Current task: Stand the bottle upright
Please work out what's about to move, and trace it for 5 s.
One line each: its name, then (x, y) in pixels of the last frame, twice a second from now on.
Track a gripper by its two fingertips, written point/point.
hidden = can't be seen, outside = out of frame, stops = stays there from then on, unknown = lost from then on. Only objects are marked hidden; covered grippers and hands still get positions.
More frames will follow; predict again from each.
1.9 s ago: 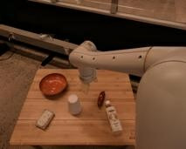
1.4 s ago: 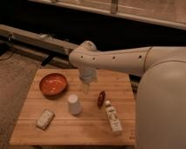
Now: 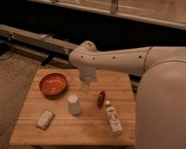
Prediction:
robot's right gripper: (85, 95)/(95, 83) (86, 97)/(95, 85) (91, 105)/(100, 94) (102, 107)/(111, 98) (104, 109)/(113, 100) (104, 112)/(114, 104) (104, 117)/(114, 108) (105, 118)/(114, 110) (108, 114)/(109, 112) (106, 112)/(107, 111) (104, 113)/(106, 110)

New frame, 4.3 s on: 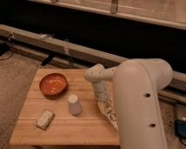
clear plastic bottle with white label: (113, 117) (112, 116) (111, 115) (111, 114) (110, 115) (109, 115) hidden hidden hidden hidden (116, 110)
robot's right gripper: (108, 112)/(108, 112) (105, 112)/(106, 111) (102, 116)/(107, 107) (100, 119)/(108, 103) (100, 119)/(108, 103) (100, 120)/(108, 104) (101, 122)/(108, 106) (103, 123)/(109, 106) (106, 119)/(109, 109) (107, 113)/(108, 112) (110, 106)/(111, 105)

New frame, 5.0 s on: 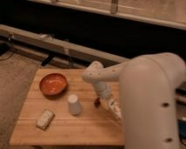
clear plastic bottle with white label: (116, 110) (115, 108) (111, 106) (107, 103) (104, 100) (102, 97) (100, 93) (98, 90) (98, 91) stops
dark red pepper: (99, 101) (99, 101) (99, 101) (99, 101) (99, 101) (97, 99) (96, 96) (95, 94) stops
robot's right gripper: (110, 106)/(111, 105) (109, 101)/(110, 101) (106, 99)/(107, 98) (104, 97)/(105, 96) (102, 95)/(103, 94) (101, 92)/(102, 92) (98, 87)/(99, 87) (97, 86)/(98, 85) (94, 88)/(99, 85) (89, 91)/(103, 83) (88, 93)/(104, 84)

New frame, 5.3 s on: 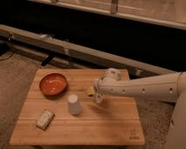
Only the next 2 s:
robot's right gripper: (88, 93)/(104, 85) (89, 94)/(104, 85) (89, 94)/(104, 85) (91, 93)/(106, 83) (95, 94)/(109, 83)

